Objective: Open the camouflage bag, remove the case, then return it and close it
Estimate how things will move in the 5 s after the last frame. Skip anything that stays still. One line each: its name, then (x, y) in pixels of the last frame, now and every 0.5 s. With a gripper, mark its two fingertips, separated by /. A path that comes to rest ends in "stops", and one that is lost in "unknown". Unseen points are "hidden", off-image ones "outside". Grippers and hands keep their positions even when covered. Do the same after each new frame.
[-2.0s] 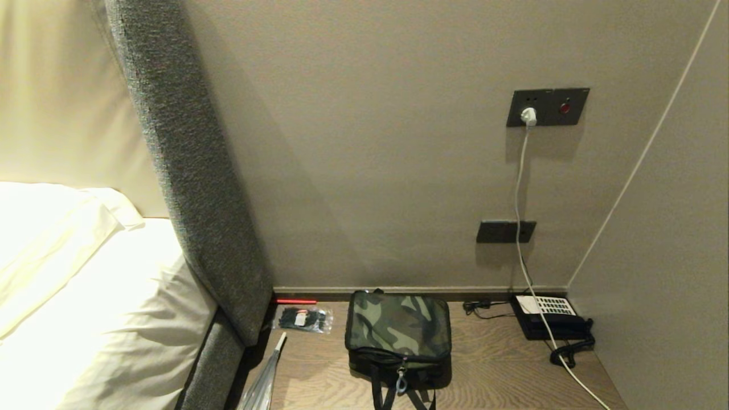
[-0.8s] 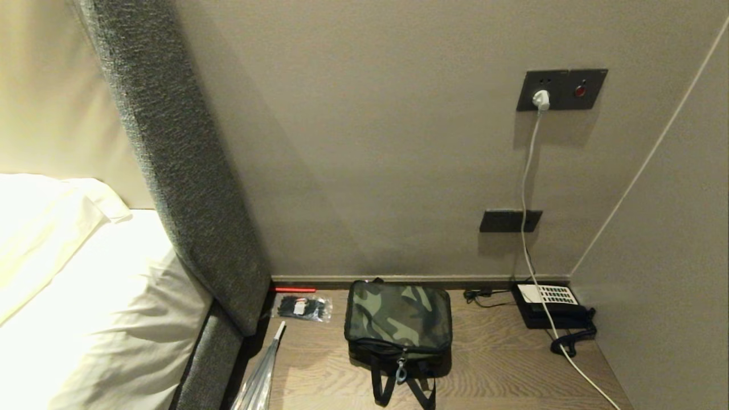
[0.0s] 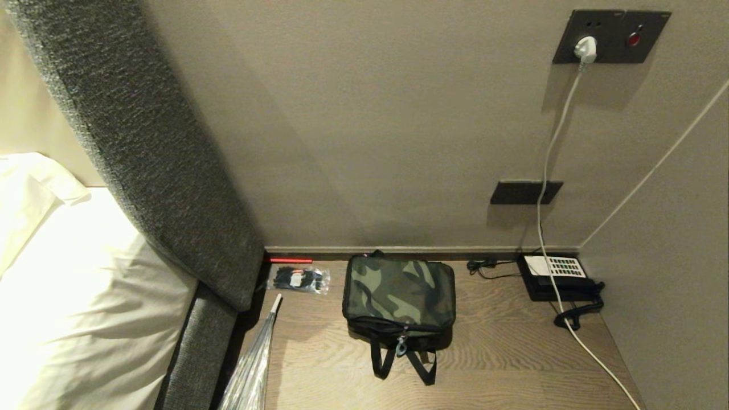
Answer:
camouflage bag: (399, 301) (400, 285) (401, 270) (403, 255) (406, 240) (409, 227) (409, 226) (408, 213) (406, 199) stops

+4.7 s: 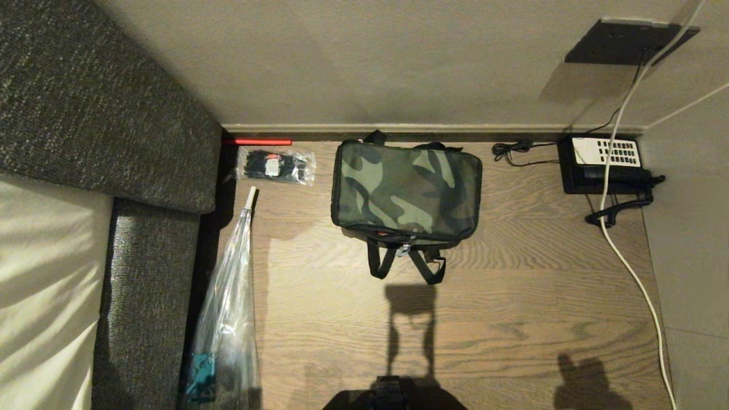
robot's right gripper: outside outside (526, 253)/(527, 253) (403, 251)/(404, 251) (396, 267)/(397, 267) (394, 264)/(409, 262) (389, 258)/(419, 253) (388, 247)/(423, 243) (390, 242)/(417, 239) (406, 248)/(407, 248) (414, 256)/(415, 255)

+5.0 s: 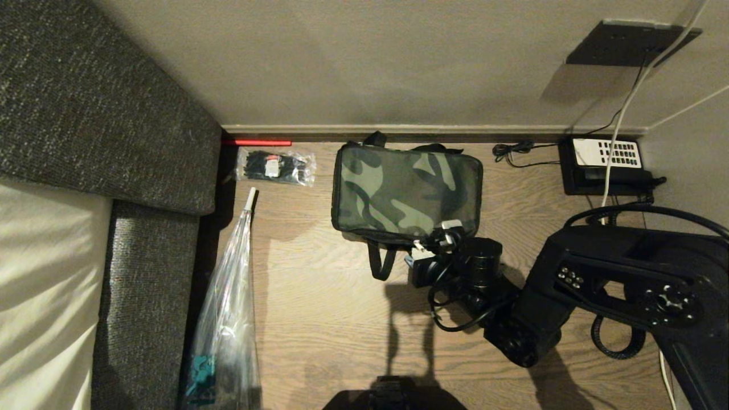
robot's right gripper: (414, 256)/(415, 255) (425, 259)/(427, 258) (442, 260)/(444, 259) (460, 252)/(461, 252) (478, 250)/(479, 250) (482, 246)/(483, 246) (485, 238)/(486, 238) (485, 230)/(486, 229) (481, 227)/(482, 226) (480, 221)/(482, 221) (484, 215)/(485, 215)

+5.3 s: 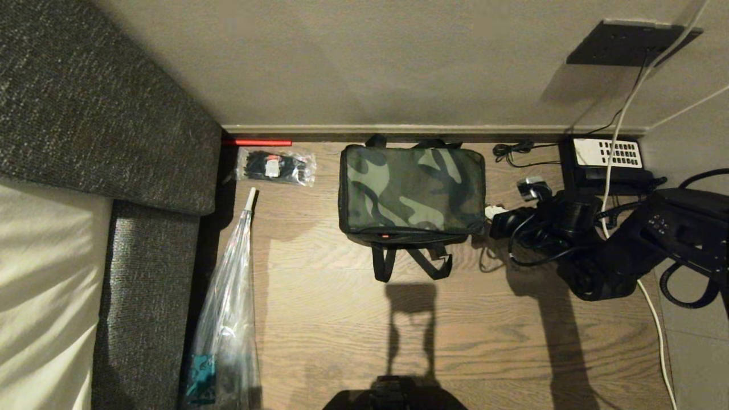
camouflage bag: (412, 197) (412, 197) (412, 196) (412, 196) (412, 194) (413, 192) (410, 194) (405, 195) (398, 197) stops
robot's right gripper: (483, 210)/(484, 209) (483, 200)/(484, 200) (482, 186)/(483, 186) (481, 177)/(482, 177) (480, 170)/(482, 170) (481, 162)/(482, 162) (479, 172)/(480, 172) (464, 190)/(465, 190) (448, 200)/(449, 200) (455, 195)/(456, 195) (467, 185)/(468, 185)

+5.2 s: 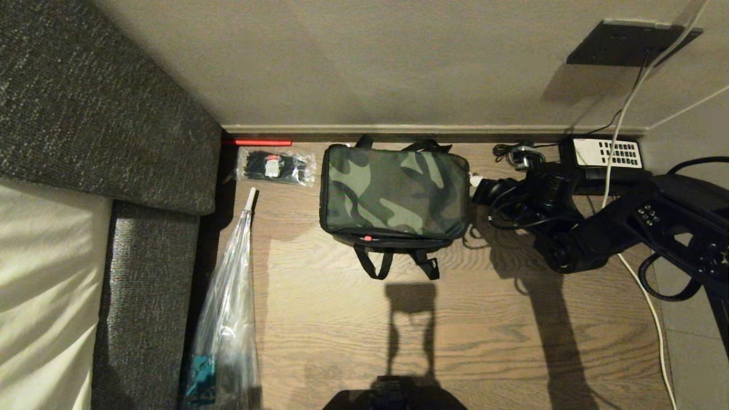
camouflage bag: (394, 198) (394, 197) (394, 196) (394, 195) (393, 196) (391, 197) (391, 197) (390, 195) (390, 194) (391, 192) (396, 180)
robot's right gripper: (467, 178)/(468, 178) (466, 172)/(467, 172) (465, 166)/(466, 166) (465, 160)/(466, 160) (460, 162)/(472, 162) (469, 205)/(490, 203) (464, 197)/(486, 209) (435, 197)/(456, 219) (426, 177)/(444, 207) (441, 119)/(447, 166) (462, 82)/(464, 129)

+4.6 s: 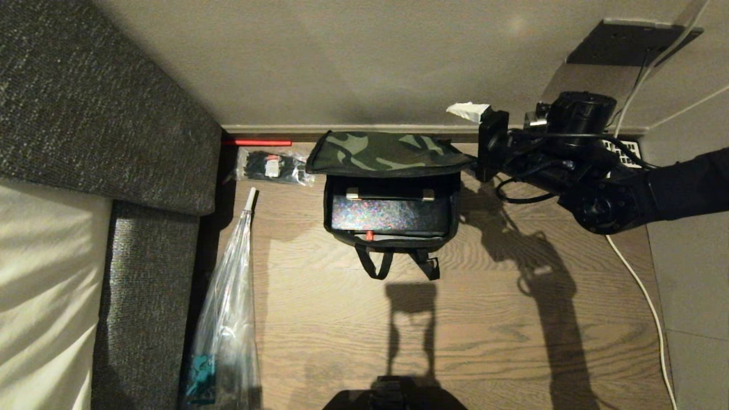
camouflage bag: (392, 191) (396, 177) stops
robot's right gripper: (445, 109)/(450, 157) (463, 83)/(466, 128) (457, 93)/(472, 124) (448, 110)/(469, 131) (459, 111)/(483, 133) (524, 181)/(541, 187) (679, 342)/(680, 341) outside outside outside outside

